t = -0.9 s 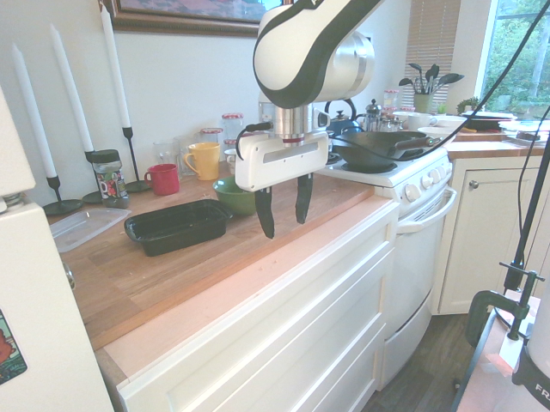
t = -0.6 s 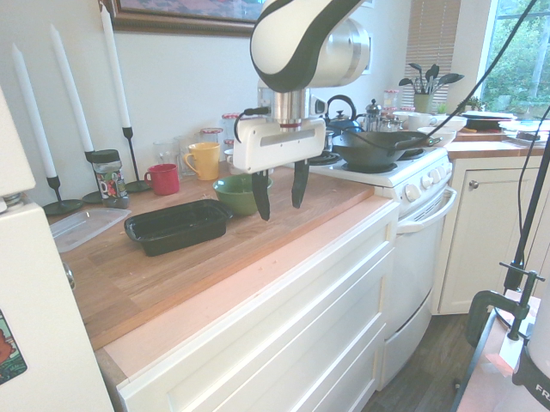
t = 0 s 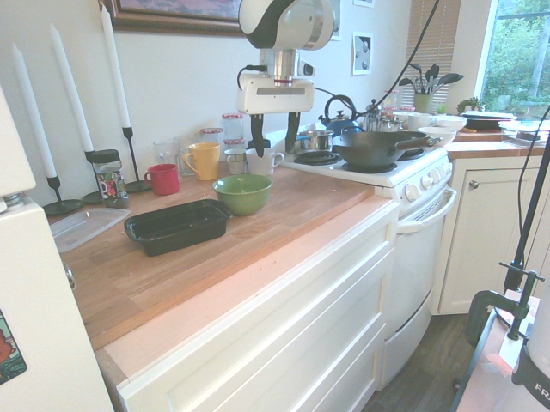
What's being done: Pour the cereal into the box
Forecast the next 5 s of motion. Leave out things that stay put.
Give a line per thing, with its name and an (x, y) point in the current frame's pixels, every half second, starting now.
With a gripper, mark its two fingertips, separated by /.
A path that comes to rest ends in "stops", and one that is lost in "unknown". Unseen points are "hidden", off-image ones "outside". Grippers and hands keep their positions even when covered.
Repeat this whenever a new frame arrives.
green bowl: (243, 194) (243, 194) (243, 194) (246, 193) (248, 192) (247, 190) (238, 180) (219, 142) (196, 148) (195, 159) (197, 158)
brown cereal pieces: hidden hidden hidden hidden hidden hidden (242, 188) (223, 151) (199, 159) (194, 179) (188, 203)
robot gripper: (260, 157)/(288, 153) (259, 174)/(286, 171) (257, 196)/(283, 193) (259, 201)/(279, 199) (262, 200)/(276, 199) (261, 197)/(272, 196) (257, 180)/(264, 180) (238, 141)/(247, 139) (215, 142)/(222, 137) (212, 146)/(217, 141) (211, 141)/(215, 136)

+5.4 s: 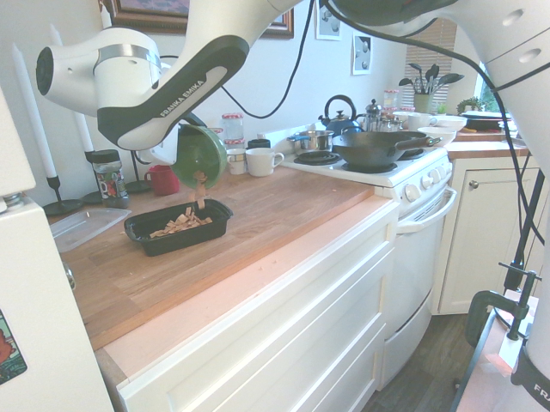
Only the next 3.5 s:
green bowl: (198, 157) (199, 159) (198, 163) (206, 161) (247, 154) (251, 172) (254, 182) (256, 184)
robot gripper: (210, 137)/(214, 132) (209, 138)/(213, 133) (208, 143)/(212, 138) (224, 150)/(230, 145) (265, 154)/(273, 153) (266, 176)/(274, 176) (268, 186)/(276, 187) (268, 187)/(279, 189)

